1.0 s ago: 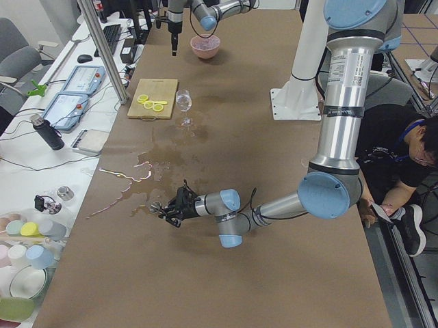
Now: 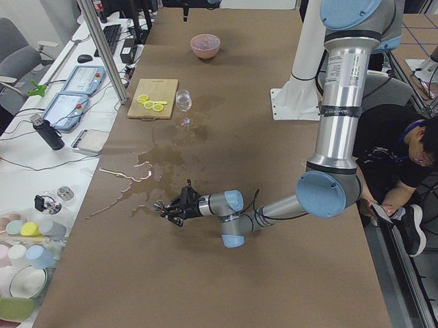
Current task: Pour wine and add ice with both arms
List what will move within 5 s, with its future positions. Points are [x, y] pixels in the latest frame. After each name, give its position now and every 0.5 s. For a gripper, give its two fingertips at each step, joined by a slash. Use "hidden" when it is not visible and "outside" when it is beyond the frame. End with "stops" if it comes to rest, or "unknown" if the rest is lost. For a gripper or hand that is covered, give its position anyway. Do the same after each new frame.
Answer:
small steel jigger: [160, 209] [161, 210] [163, 210] [166, 210] [168, 210] [169, 210] [169, 210] [169, 210] hidden hidden hidden
robot's left gripper: [162, 216]/[163, 211] [163, 216]/[164, 212] [163, 217]/[164, 211] [163, 217]/[165, 210] [165, 219]/[168, 207] [172, 224]/[176, 206] [182, 223]/[187, 203] [184, 219]/[190, 198] [169, 219]/[175, 197] [165, 229]/[171, 206] [160, 230]/[165, 206]
robot's right gripper: [185, 22]/[185, 16] [189, 11]/[189, 5] [192, 6]/[192, 1] [194, 5]/outside stops

